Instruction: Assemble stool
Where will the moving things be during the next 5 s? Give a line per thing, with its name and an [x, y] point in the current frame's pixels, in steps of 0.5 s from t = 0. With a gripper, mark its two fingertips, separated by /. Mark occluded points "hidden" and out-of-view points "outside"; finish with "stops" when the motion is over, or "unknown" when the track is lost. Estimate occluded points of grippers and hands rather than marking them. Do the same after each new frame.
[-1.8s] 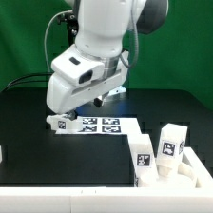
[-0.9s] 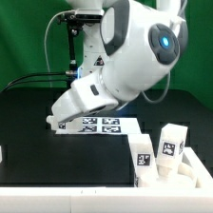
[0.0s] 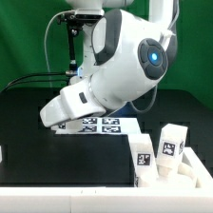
white stool leg: [65, 123] [59, 123] [56, 122] [55, 122] [55, 122] [55, 122] [55, 122] [55, 122] [55, 122] [72, 108] [77, 102]
gripper: [57, 123]/[79, 116] [56, 128]/[77, 121] [65, 125]/[69, 124] [68, 122]/[68, 122] [62, 117]/[69, 115] [63, 128]/[78, 121] [69, 131]/[79, 124] [61, 127]/[72, 120] [52, 126]/[64, 119] [68, 113]/[75, 110] [77, 103]/[84, 101]

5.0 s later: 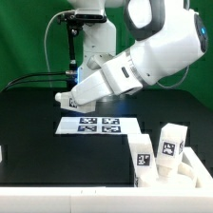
white stool leg: [77, 102] [90, 96] [103, 88] [116, 79] [129, 76] [141, 77] [169, 98] [186, 114] [197, 125] [202, 135] [198, 142]
gripper: [77, 103]/[84, 101] [89, 92]/[98, 91] [105, 85]/[117, 84] [104, 74]/[119, 74] [133, 62]/[150, 63] [132, 68]/[150, 71] [174, 96]/[189, 100] [180, 111]/[194, 116] [184, 115]/[198, 120] [202, 122]/outside [184, 134]/[199, 136]

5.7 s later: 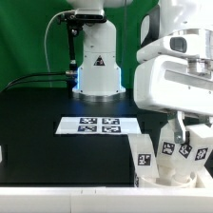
white stool leg: [193, 151] [193, 155] [192, 158] [192, 161] [192, 161] [192, 161] [192, 161] [192, 161] [192, 161] [190, 161] [187, 160]
white stool leg: [144, 159] [144, 159] [144, 160] [144, 160] [144, 160] [144, 160] [144, 160] [144, 160] [144, 160] [144, 159] [143, 155]
white stool leg: [171, 149] [170, 149] [170, 149] [170, 149] [170, 149] [170, 149] [170, 149] [170, 149] [170, 149] [171, 149] [175, 150]
gripper: [186, 143]/[201, 145] [184, 151]/[198, 153] [185, 152]/[200, 154] [177, 152]/[206, 156] [188, 133]/outside [178, 135]/[210, 130] [182, 138]/[198, 131] [194, 146]/[190, 135] [195, 165]/[187, 150] [189, 160]/[190, 154] [185, 159]/[193, 156]

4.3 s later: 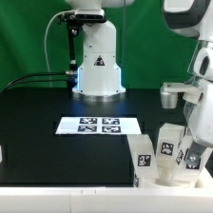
white stool leg: [192, 161] [189, 160] [184, 160] [178, 159] [177, 160] [178, 163] [178, 163] [178, 162] [180, 162] stops
white stool leg: [144, 160] [143, 157] [142, 152] [142, 149] [142, 151] [142, 156] [142, 157] stops
white stool leg: [170, 149] [173, 149] [179, 150] [181, 150] [178, 150] [173, 149] [172, 149] [170, 149] stops
round white stool seat: [165, 180] [165, 179] [164, 177] [163, 175] [164, 176] [165, 179] [165, 179] stops
gripper: [192, 163]/[188, 152] [187, 159]/[192, 155] [176, 157]/[191, 157] [168, 152]/[189, 158] [168, 154]/[186, 163] [175, 156]/[184, 166] [181, 157]/[180, 166] [188, 157]/[182, 162] [192, 146]/[187, 156] [185, 126]/[205, 134] [170, 127]/outside

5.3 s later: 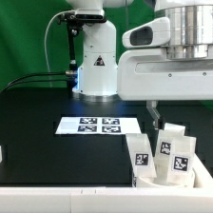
white stool leg: [181, 162] [182, 162] [183, 162] [186, 163] [187, 164] stops
gripper: [166, 129]/[211, 130] [162, 147]/[206, 151] [171, 149]/[194, 152] [178, 148]/[191, 154] [185, 148]/[187, 154] [188, 149]/[185, 154] [185, 135]/[205, 144] [176, 134]/outside [172, 135]/outside [176, 136]/outside [183, 150]/[208, 143]

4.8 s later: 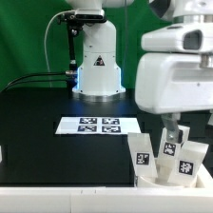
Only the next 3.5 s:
white stool leg: [187, 165] [187, 165] [181, 165] [177, 166] [167, 165] [156, 165] [149, 164] [145, 162]
white stool leg: [143, 158] [143, 158] [138, 157] [139, 153] [146, 149] [153, 146] [159, 145] [163, 147]
white stool leg: [172, 149] [172, 149] [169, 149] [179, 150] [185, 154] [190, 159] [192, 162] [190, 163]
gripper: [176, 140]/[209, 136] [179, 159]/[196, 149] [180, 158]/[192, 153] [172, 156]/[191, 155] [163, 154]/[186, 157] [144, 150]/[162, 157] [140, 147]/[150, 156] [137, 143]/[141, 152]

